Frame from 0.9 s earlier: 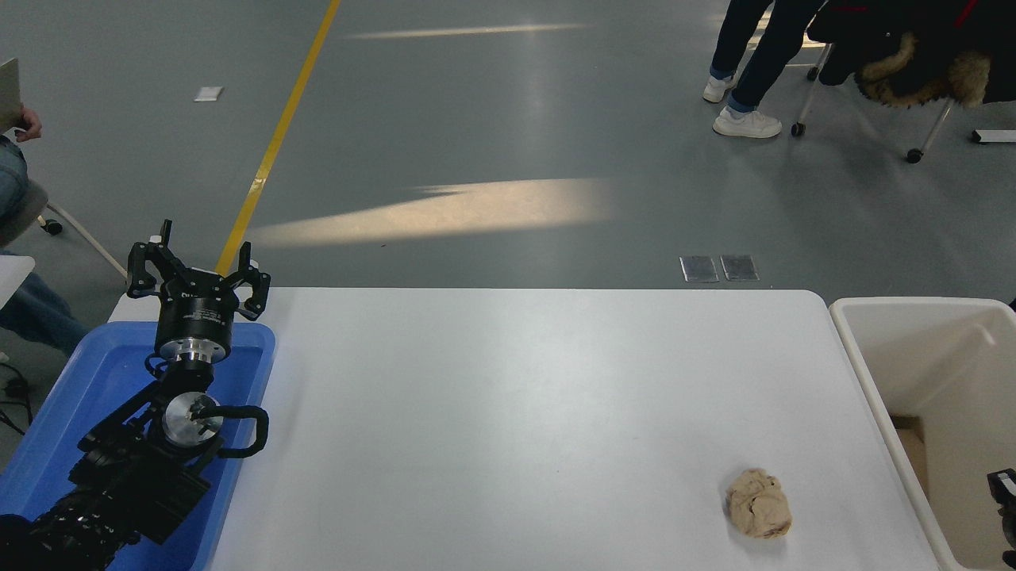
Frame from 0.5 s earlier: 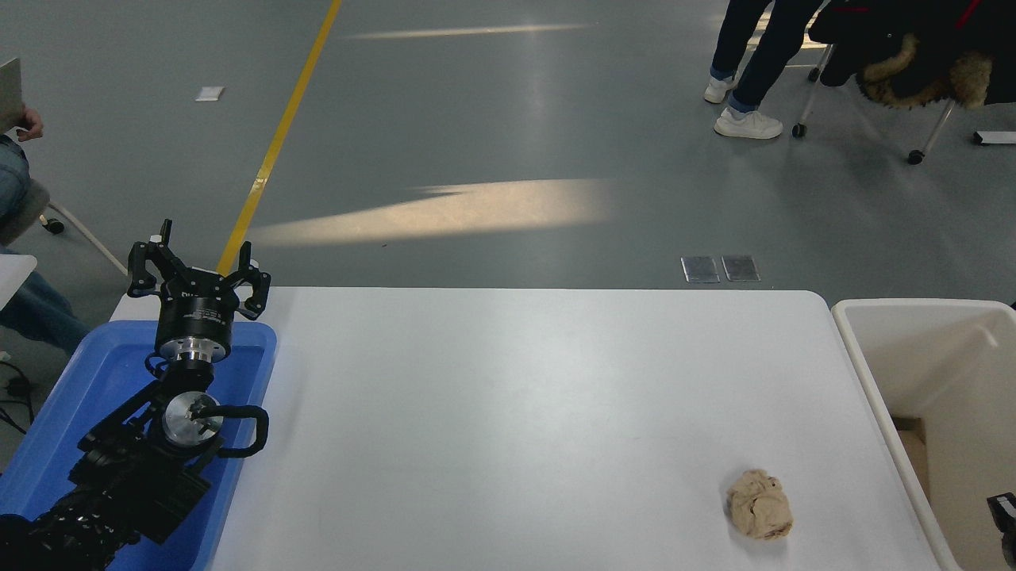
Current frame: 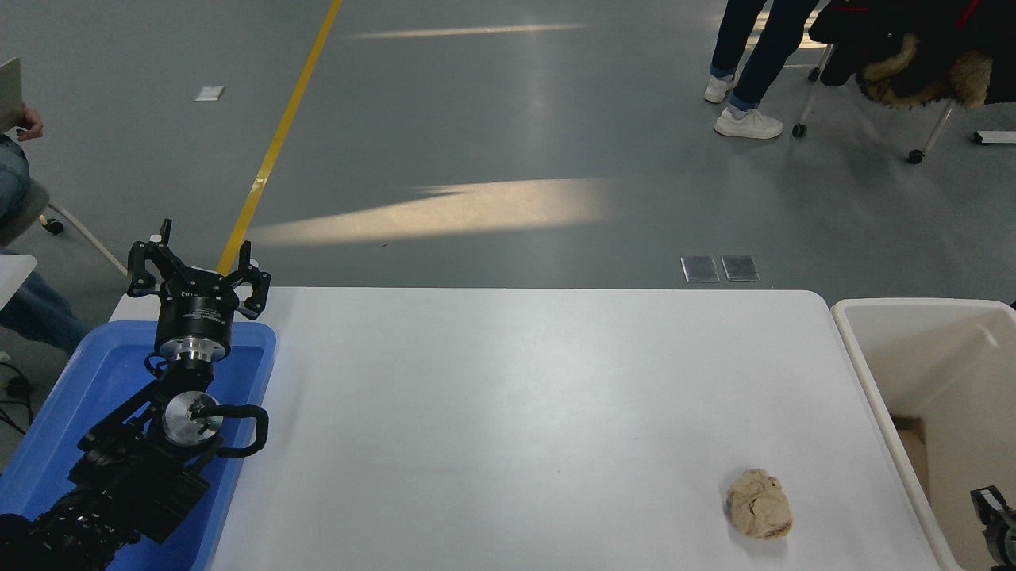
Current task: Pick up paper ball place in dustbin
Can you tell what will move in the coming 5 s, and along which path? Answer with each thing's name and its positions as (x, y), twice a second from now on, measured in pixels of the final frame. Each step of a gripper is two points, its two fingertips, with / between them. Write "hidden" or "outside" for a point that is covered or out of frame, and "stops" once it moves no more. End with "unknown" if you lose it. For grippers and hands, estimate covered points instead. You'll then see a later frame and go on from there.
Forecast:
crumpled brown paper ball: (759, 504) (759, 504) (759, 504) (759, 504) (759, 504) (759, 504) (759, 504) (759, 505) (756, 508) (761, 487) (785, 410)
right gripper: (976, 495)/(992, 565) (958, 432)/(967, 471) (901, 337)/(937, 372) (828, 256)/(913, 312) (817, 255)/(916, 307) (827, 360)/(914, 417) (775, 458)/(852, 514) (739, 486)/(807, 540) (727, 486)/(780, 531) (737, 472)/(776, 502) (764, 400)/(803, 418)

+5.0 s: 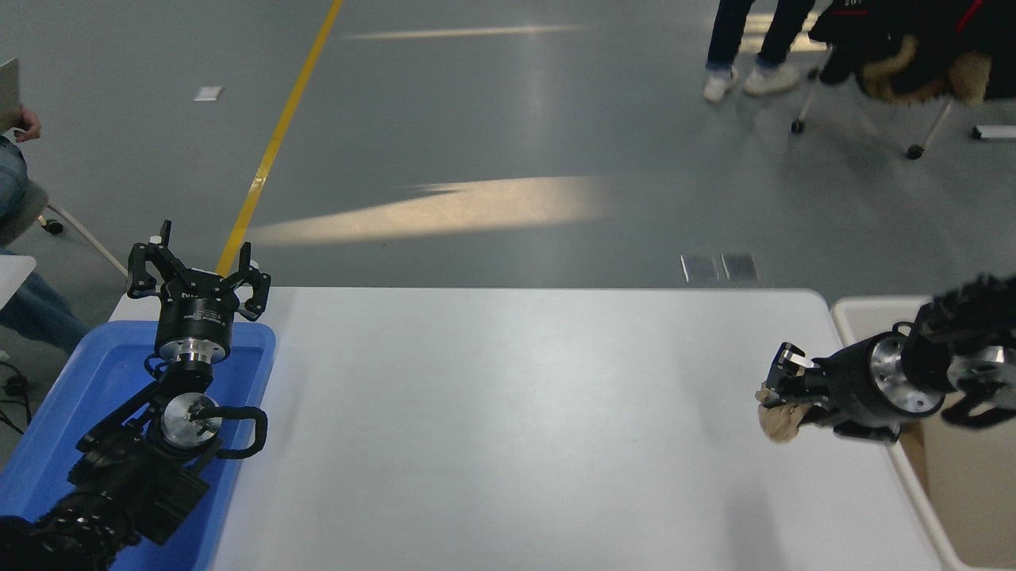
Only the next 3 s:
crumpled brown paper ball: (784, 412) (816, 289) (892, 306) (946, 389) (981, 440) hidden hidden
right gripper: (764, 403)/(802, 420) (790, 288)/(847, 301) (871, 301)/(919, 318) (931, 377)/(957, 403) (968, 426)/(989, 482) (947, 398)/(997, 472) (896, 337)/(961, 398)

